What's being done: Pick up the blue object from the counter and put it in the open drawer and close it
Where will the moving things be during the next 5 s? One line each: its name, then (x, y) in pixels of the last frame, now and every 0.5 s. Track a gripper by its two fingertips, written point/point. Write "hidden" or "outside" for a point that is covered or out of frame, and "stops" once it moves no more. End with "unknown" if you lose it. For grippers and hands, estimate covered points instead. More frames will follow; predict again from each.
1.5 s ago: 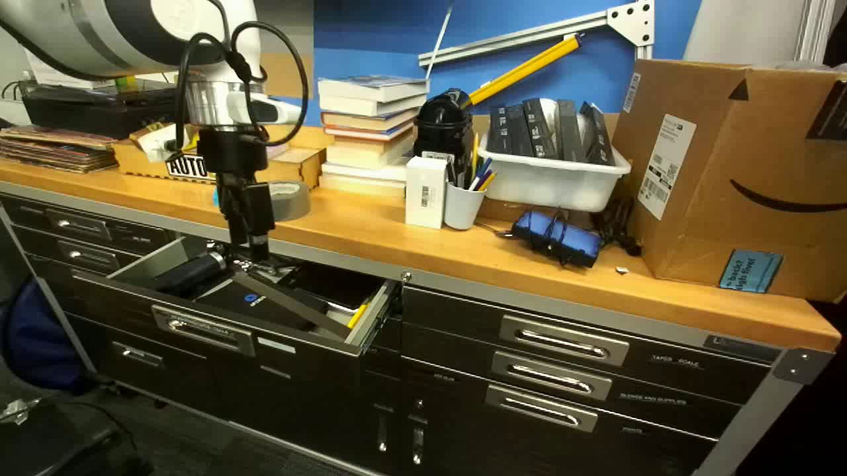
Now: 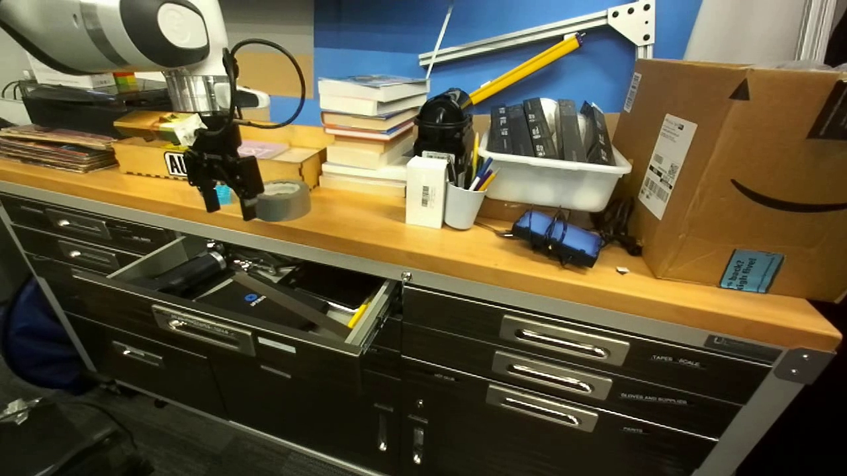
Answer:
blue toy brick: (222, 197) (222, 197) (222, 197) (222, 197) (220, 203) (223, 219) (253, 267) (299, 317) (300, 316) (312, 301) (330, 282)
black drawer with metal handle: (242, 305) (242, 305) (242, 305) (242, 305) (242, 305) (242, 305) (242, 305) (242, 305) (244, 305) (256, 298) (273, 286)
gripper: (251, 219)/(217, 212) (219, 210)/(175, 208) (223, 193)/(183, 197) (239, 188)/(205, 193) (240, 197)/(225, 199) (224, 216)/(208, 218) (259, 270)/(245, 268) (274, 298)/(245, 285) (249, 350)/(211, 335) (261, 345)/(220, 330) (283, 313)/(252, 296)

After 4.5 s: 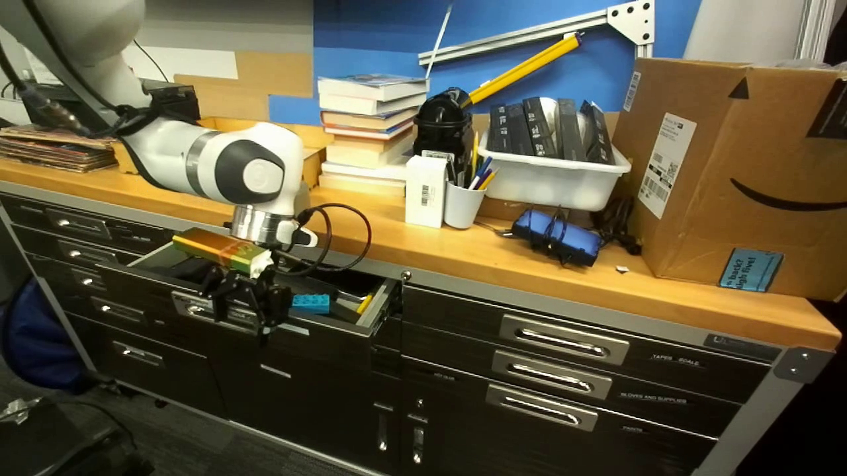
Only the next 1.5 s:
blue toy brick: (310, 303) (330, 282) hidden hidden
black drawer with metal handle: (254, 299) (272, 286) (280, 281) (283, 279)
gripper: (259, 348)/(218, 332) (284, 313)/(252, 296) (273, 311)/(250, 293) (254, 315)/(243, 294)

